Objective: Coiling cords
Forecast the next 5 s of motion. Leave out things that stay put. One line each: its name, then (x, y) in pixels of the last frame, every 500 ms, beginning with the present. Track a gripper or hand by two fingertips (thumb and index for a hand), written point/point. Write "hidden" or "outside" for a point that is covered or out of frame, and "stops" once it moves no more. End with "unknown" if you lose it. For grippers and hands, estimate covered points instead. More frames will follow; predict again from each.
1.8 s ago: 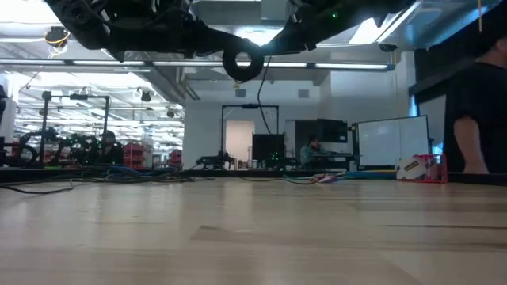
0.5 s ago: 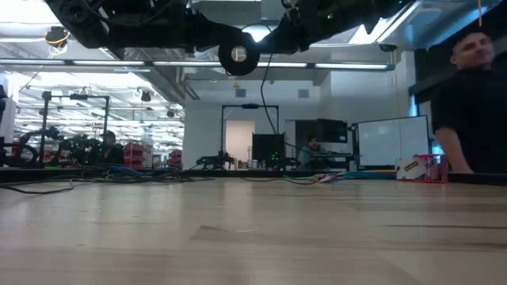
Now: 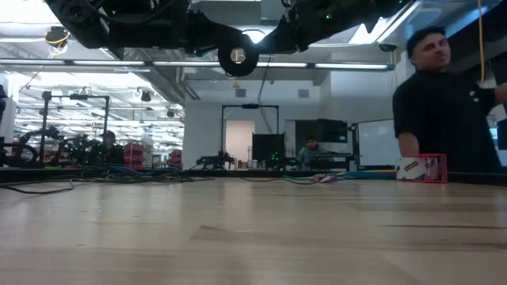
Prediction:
black spool: (238, 55) (242, 63) (245, 61) (248, 58) (248, 57) (246, 56) (242, 52) (246, 64) (244, 77) (241, 83) (237, 78)
black cord: (273, 150) (230, 155) (218, 156) (223, 156) (223, 156) (222, 156) (217, 157) (216, 151) (202, 148) (192, 148) (188, 148)
white plastic bag: hidden (474, 139) (441, 149) (446, 145) (462, 146) (462, 146) (468, 148) hidden (463, 147) stops
hand on the left: (420, 170)/(414, 177) (422, 170)/(418, 177) (433, 168)/(429, 176) (438, 167)/(434, 174) (431, 168)/(427, 175) (413, 171)/(408, 178) (389, 173)/(384, 179) (440, 171)/(435, 178) outside outside outside
hand on the right: outside (473, 101)/(471, 108) (442, 127)/(440, 131) outside (455, 134)/(458, 138) (465, 128)/(468, 133) (478, 172)/(484, 175) outside outside outside outside
robot's left gripper: (242, 37)/(242, 36) (231, 29)/(233, 28) (223, 29)/(225, 28) (227, 67)/(229, 70) (240, 93)/(244, 96) (242, 100)/(243, 100) (231, 122)/(231, 122) (218, 106)/(218, 106) (208, 65)/(208, 64) (229, 36)/(229, 36) (254, 63)/(254, 63)
robot's right gripper: (251, 51)/(251, 51) (254, 57)/(254, 57) (257, 58)/(257, 58) (261, 51)/(261, 51) (260, 52)/(260, 52) (260, 52)/(260, 52) (255, 46)/(255, 47) (259, 59)/(259, 59) (259, 69)/(259, 69) (253, 80)/(253, 80) (249, 72)/(249, 72)

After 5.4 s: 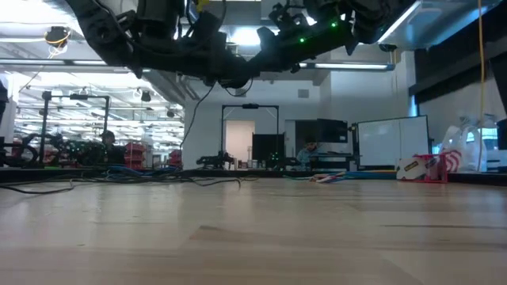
black spool: (233, 72) (232, 73) (232, 73) (232, 73) (231, 73) (230, 72) (229, 70) (230, 62) (224, 24) (222, 14) (224, 18)
black cord: (183, 149) (181, 147) (181, 145) (178, 140) (174, 141) (168, 143) (165, 143) (151, 141) (144, 136) (154, 133) (183, 129)
robot's left gripper: (259, 74)/(259, 73) (244, 61)/(244, 61) (219, 53)/(220, 49) (220, 26)/(219, 19) (213, 67)/(208, 66) (209, 49)/(206, 56) (211, 35)/(208, 45) (197, 45)/(186, 42) (183, 77)/(175, 74) (184, 90)/(181, 89) (182, 66)/(184, 66)
robot's right gripper: (244, 68)/(244, 68) (245, 70)/(245, 70) (245, 70)/(245, 70) (245, 69)/(245, 70) (244, 70)/(244, 70) (243, 69)/(243, 69) (242, 68)/(242, 68) (244, 65)/(244, 65) (238, 24)/(239, 24) (238, 12)/(238, 12) (238, 16)/(238, 16)

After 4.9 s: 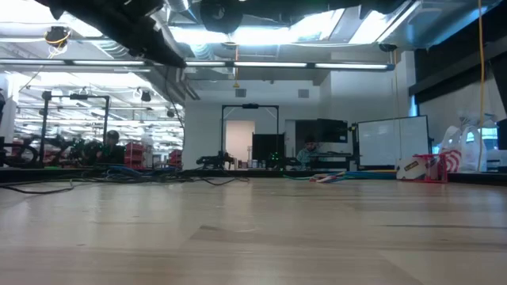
black spool: (221, 13) (234, 40) (235, 44) (235, 46) (232, 41) (232, 42) (233, 44) (233, 48) (233, 55) (235, 67) (235, 67)
black cord: (181, 127) (189, 138) (189, 138) (187, 138) (180, 138) (177, 139) (174, 140) (168, 139) (167, 139) (199, 149) (210, 153)
robot's left gripper: (184, 67)/(186, 67) (167, 85)/(167, 87) (212, 66)/(211, 60) (245, 87)/(248, 80) (246, 86)/(246, 86) (237, 104)/(237, 104) (226, 104)/(226, 104) (213, 88)/(213, 88) (199, 54)/(199, 54) (204, 53)/(204, 53) (207, 77)/(209, 76)
robot's right gripper: (237, 10)/(237, 10) (248, 36)/(248, 35) (249, 42)/(249, 42) (249, 42)/(249, 42) (246, 36)/(246, 36) (245, 38)/(246, 38) (245, 40)/(246, 40) (246, 42)/(246, 42) (245, 52)/(245, 51) (247, 60)/(247, 60) (249, 62)/(249, 62)

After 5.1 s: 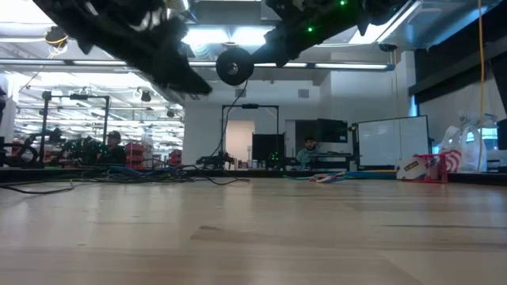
black spool: (234, 66) (234, 66) (234, 66) (231, 63) (233, 70) (232, 80) (232, 84) (232, 82) (231, 80) (229, 80) (227, 79)
black cord: (211, 154) (209, 155) (208, 154) (193, 154) (169, 144) (186, 147) (193, 151) (193, 154) (193, 158) (179, 151) (166, 145)
robot's left gripper: (208, 92)/(210, 90) (226, 122)/(229, 120) (230, 119)/(230, 119) (219, 120)/(219, 120) (201, 89)/(201, 89) (209, 63)/(209, 62) (218, 62)/(218, 61) (202, 101)/(202, 100) (206, 128)/(208, 127) (211, 140)/(213, 140) (201, 102)/(201, 102)
robot's right gripper: (248, 61)/(249, 61) (249, 62)/(249, 62) (248, 61)/(249, 61) (246, 59)/(246, 59) (246, 64)/(246, 64) (248, 77)/(248, 77) (246, 79)/(246, 79) (247, 79)/(247, 79) (247, 78)/(247, 78) (247, 78)/(247, 78) (242, 77)/(242, 77)

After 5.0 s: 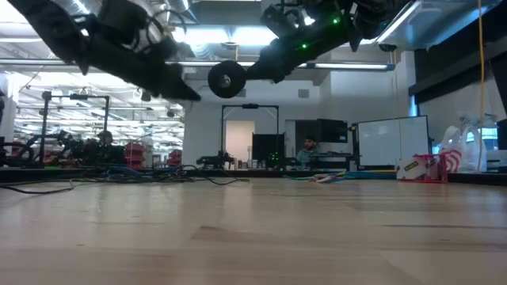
black spool: (227, 79) (219, 89) (206, 90) (199, 76) (198, 71) (198, 72) stops
black cord: (166, 145) (161, 144) (155, 143) (148, 143) (140, 143) (137, 139) (134, 139) (134, 139) (134, 140) (134, 140) (156, 148)
robot's left gripper: (201, 102)/(201, 102) (202, 73)/(203, 73) (219, 76)/(219, 76) (220, 89)/(220, 89) (218, 88)/(218, 88) (223, 63)/(224, 61) (201, 79)/(200, 79) (169, 81)/(166, 81) (167, 69)/(163, 69) (158, 73)/(157, 76) (164, 56)/(165, 63)
robot's right gripper: (242, 77)/(242, 77) (244, 89)/(244, 89) (224, 94)/(224, 94) (213, 71)/(213, 71) (213, 71)/(213, 71) (214, 73)/(214, 73) (215, 78)/(215, 78) stops

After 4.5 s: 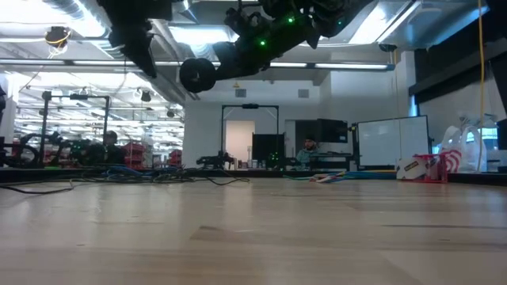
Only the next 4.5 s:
black spool: (197, 75) (197, 75) (197, 75) (194, 75) (192, 78) (186, 82) (178, 76) (180, 77) (185, 75) (202, 63)
black cord: (134, 140) (158, 149) (168, 153) (170, 154) (170, 155) (172, 156) (168, 156) (169, 155) (171, 154) (178, 151)
robot's left gripper: (156, 73)/(155, 77) (165, 57)/(166, 64) (163, 84)/(162, 87) (161, 61)/(161, 63) (163, 55)/(163, 57) (169, 51)/(167, 51) (175, 71)/(173, 71) (176, 71)/(176, 71) (176, 72)/(176, 72) (196, 56)/(196, 56)
robot's right gripper: (215, 78)/(215, 78) (215, 79)/(215, 79) (215, 79)/(215, 79) (212, 79)/(212, 79) (209, 78)/(209, 78) (203, 84)/(203, 84) (197, 79)/(197, 79) (198, 78)/(199, 78) (208, 68)/(210, 69) (236, 26)/(234, 33)

